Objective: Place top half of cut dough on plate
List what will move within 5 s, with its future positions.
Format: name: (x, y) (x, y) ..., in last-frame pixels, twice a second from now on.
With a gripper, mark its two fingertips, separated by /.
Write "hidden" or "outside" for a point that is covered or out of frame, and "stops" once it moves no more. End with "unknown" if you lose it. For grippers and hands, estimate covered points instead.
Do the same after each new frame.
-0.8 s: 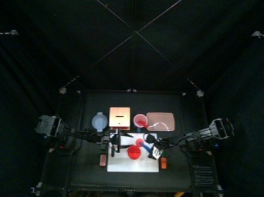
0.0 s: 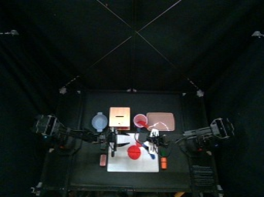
robot's left gripper: (129, 135)/(129, 145) (126, 133)/(126, 143) (124, 129)/(125, 139) (122, 129)/(123, 138) (123, 130)/(124, 140) (130, 139)/(130, 148) (134, 141)/(134, 151) (130, 137)/(130, 146) (123, 135)/(124, 144) (119, 133)/(120, 143) (119, 133)/(119, 143)
robot's right gripper: (145, 147)/(146, 137) (144, 151)/(145, 143) (143, 148)/(143, 142) (144, 146)/(144, 139) (144, 144)/(144, 137) (144, 144)/(144, 137) (145, 146)/(144, 139) (140, 148)/(140, 140) (135, 149)/(136, 140) (133, 150)/(135, 142) (134, 151)/(135, 141)

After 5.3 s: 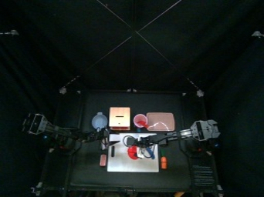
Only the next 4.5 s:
red dough half: (134, 149) (134, 149) (134, 149) (134, 149) (134, 149) (134, 149) (134, 149) (135, 150) (141, 148) (151, 143)
robot's right gripper: (134, 155)/(134, 145) (132, 150)/(133, 141) (131, 150)/(133, 142) (131, 152)/(132, 144) (131, 154)/(133, 145) (131, 154)/(133, 146) (132, 153)/(132, 147) (132, 153)/(133, 147) (134, 152)/(134, 146) (149, 145)/(150, 140)

